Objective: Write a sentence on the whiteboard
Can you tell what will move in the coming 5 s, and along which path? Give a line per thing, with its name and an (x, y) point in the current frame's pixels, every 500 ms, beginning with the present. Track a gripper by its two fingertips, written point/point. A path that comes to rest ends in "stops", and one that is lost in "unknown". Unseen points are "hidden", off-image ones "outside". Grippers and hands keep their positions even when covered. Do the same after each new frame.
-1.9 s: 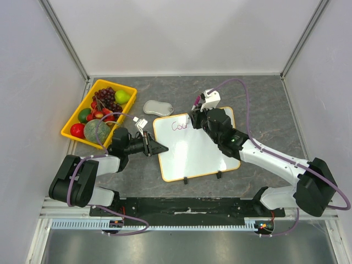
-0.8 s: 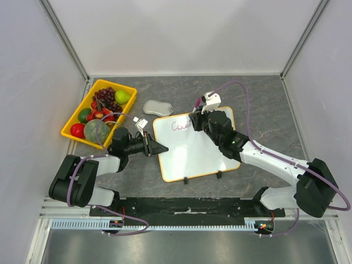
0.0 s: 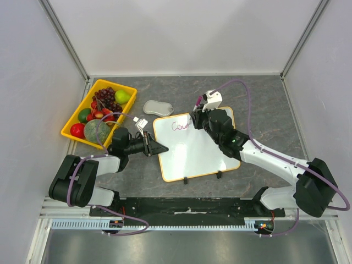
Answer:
white marker with magenta cap: (194, 111) (195, 109) (196, 108) (198, 108) (200, 107) (199, 108) (198, 110) (199, 111) (199, 108) stops

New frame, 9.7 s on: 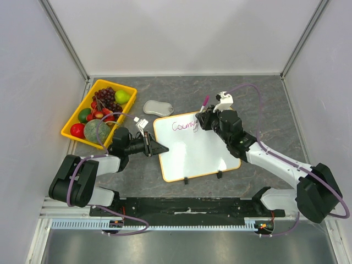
white marker with magenta cap: (201, 111) (203, 109) (206, 106) (210, 104) (210, 103) (208, 104) (209, 105) (210, 105) (213, 105) (207, 112) (207, 112)
robot's left gripper: (167, 149)/(168, 149) (167, 149)/(168, 149) (167, 149)/(168, 149) (167, 149)/(168, 149) (167, 149)/(168, 149) (167, 149)/(168, 149) (167, 149)/(168, 149) (166, 148)/(168, 150) (149, 140)/(159, 145) (163, 117)/(170, 124) (197, 131)/(203, 137)
robot's right gripper: (198, 114)/(199, 114) (204, 108)/(205, 108) (203, 109)/(205, 109) (207, 107)/(208, 107) (208, 104)/(209, 104) (205, 107)/(206, 107) (206, 111)/(207, 111) (207, 108)/(208, 108) (209, 108)/(210, 107) (198, 122)/(199, 121) (201, 118)/(202, 118)

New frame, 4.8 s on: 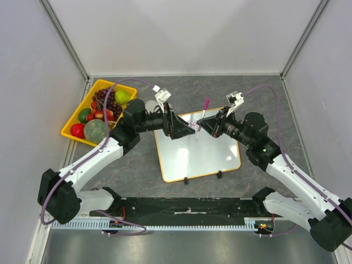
white marker with magenta cap: (203, 116) (208, 110) (201, 107) (190, 110) (193, 124) (194, 125) (194, 125) (194, 124) (194, 123) (206, 119) (219, 115)
robot's left gripper: (189, 124)/(194, 131) (204, 131)/(205, 132) (194, 125)/(194, 125) (183, 138)/(183, 138) (183, 146)/(183, 146) (183, 147)/(183, 147) (183, 147)/(183, 147) (183, 147)/(183, 147) (180, 134)/(188, 145) (149, 125)/(162, 126) (154, 137)/(164, 137)
robot's right gripper: (198, 121)/(199, 121) (203, 117)/(203, 117) (199, 119)/(212, 113) (193, 129)/(198, 117) (187, 135)/(187, 127) (185, 135)/(185, 133) (184, 136)/(184, 132) (184, 134)/(184, 134) (186, 132)/(186, 132) (205, 122)/(205, 122) (212, 119)/(212, 119)

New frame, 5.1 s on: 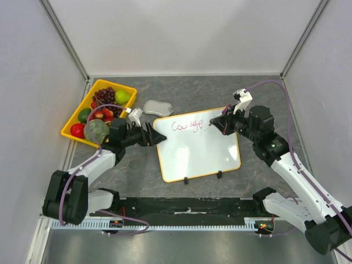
white marker with magenta cap: (220, 114) (221, 114) (221, 117) (225, 119) (226, 114) (223, 110) (221, 109) (222, 110) (224, 110) stops
robot's left gripper: (157, 137)/(165, 137) (165, 138)/(168, 140) (168, 142)/(168, 142) stops
robot's right gripper: (213, 120)/(213, 120) (213, 119)/(213, 119) (215, 120)/(215, 120) (218, 123)/(218, 123) (219, 116)/(219, 116) (217, 110)/(217, 110) (216, 110)/(216, 110) (216, 112)/(216, 112) (220, 111)/(220, 111) stops

